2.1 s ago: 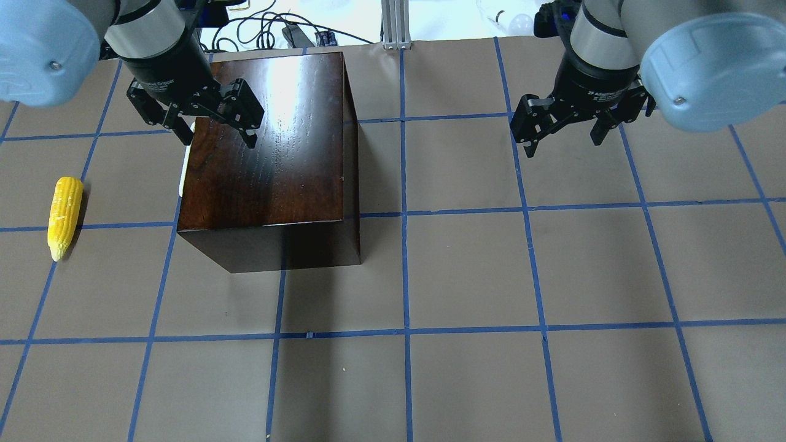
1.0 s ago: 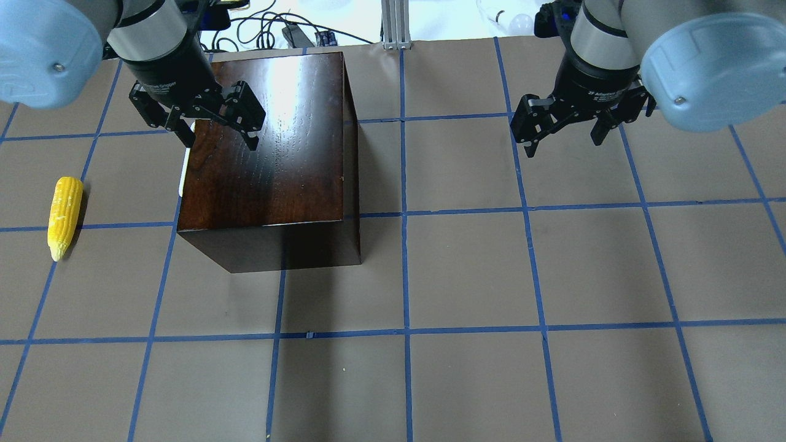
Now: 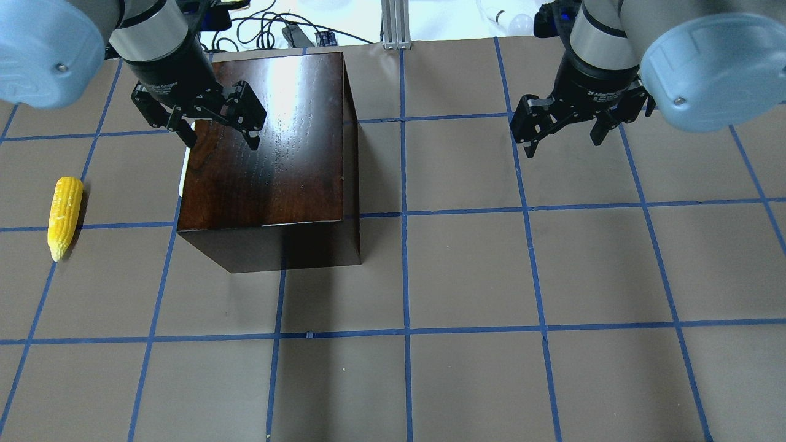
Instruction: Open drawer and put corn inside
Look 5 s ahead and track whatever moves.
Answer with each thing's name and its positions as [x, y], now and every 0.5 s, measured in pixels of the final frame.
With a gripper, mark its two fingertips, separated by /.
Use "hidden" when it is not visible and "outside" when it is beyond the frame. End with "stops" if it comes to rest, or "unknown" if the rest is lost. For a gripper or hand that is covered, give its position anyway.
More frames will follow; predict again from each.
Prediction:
robot's left gripper: [197, 143]/[255, 145] [171, 138]/[229, 135] [118, 137]/[176, 128] [78, 133]/[132, 126] [77, 142]/[121, 135] [94, 155]/[135, 146] [122, 156]/[161, 148] [140, 160]/[175, 150] [150, 161]/[185, 152] [161, 158]/[196, 149] [161, 158]/[196, 152]

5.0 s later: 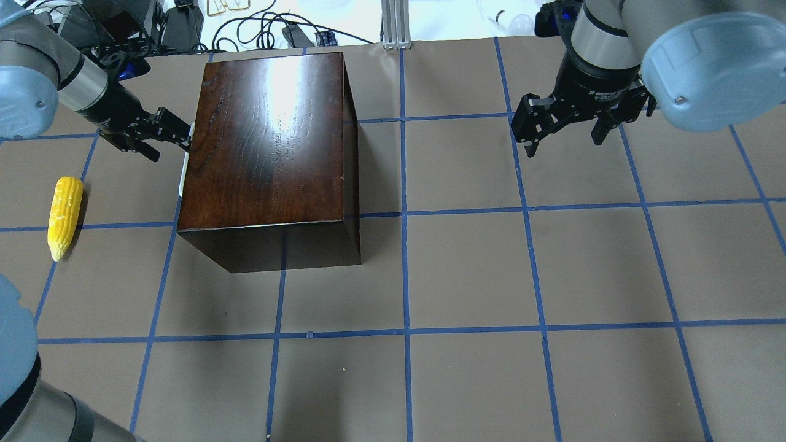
wooden drawer with white handle: [262, 161] [262, 161] [261, 161] [254, 161] [249, 161] [239, 162] [229, 162] [219, 162] [210, 163] [197, 164] [187, 165]
robot's left gripper: [161, 158]/[196, 151] [162, 159]/[197, 153] [161, 159]/[196, 153] [153, 160]/[186, 155] [149, 159]/[182, 155] [139, 161]/[171, 158] [129, 164]/[160, 161] [121, 163]/[152, 160] [113, 159]/[145, 157] [99, 161]/[132, 160] [87, 159]/[120, 159]

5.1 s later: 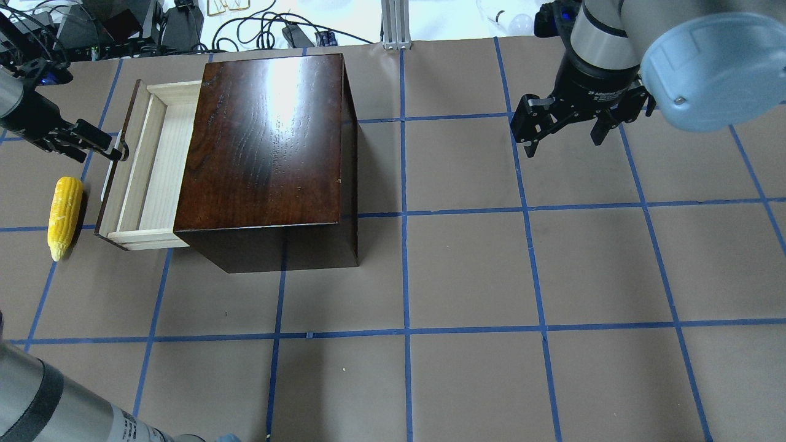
yellow corn cob: [64, 216] [64, 216] [64, 216] [64, 216] [64, 216] [64, 216] [62, 215] [51, 192] [35, 156] [55, 120] [93, 104]
robot's left gripper: [86, 159]/[119, 158] [72, 155]/[107, 154] [24, 165]/[62, 162] [24, 191]/[63, 183] [31, 203]/[71, 196] [42, 207]/[80, 201] [58, 208]/[78, 205] [50, 191]/[61, 190] [36, 145]/[48, 145] [50, 97]/[61, 98] [104, 89]/[115, 91]

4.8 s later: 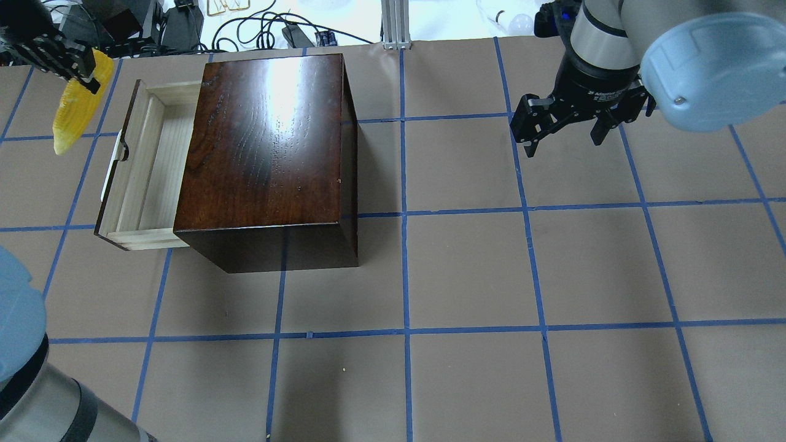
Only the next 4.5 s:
yellow corn cob: [81, 99] [116, 115] [150, 131] [165, 154] [166, 157] stops
robot's left gripper: [85, 88]/[96, 89] [133, 105]/[144, 105] [157, 126]/[167, 125] [169, 145]/[178, 144] [158, 145]/[184, 142] [141, 134]/[183, 130] [121, 105]/[170, 101] [144, 89]/[196, 88] [182, 102]/[237, 101] [191, 121]/[248, 120]

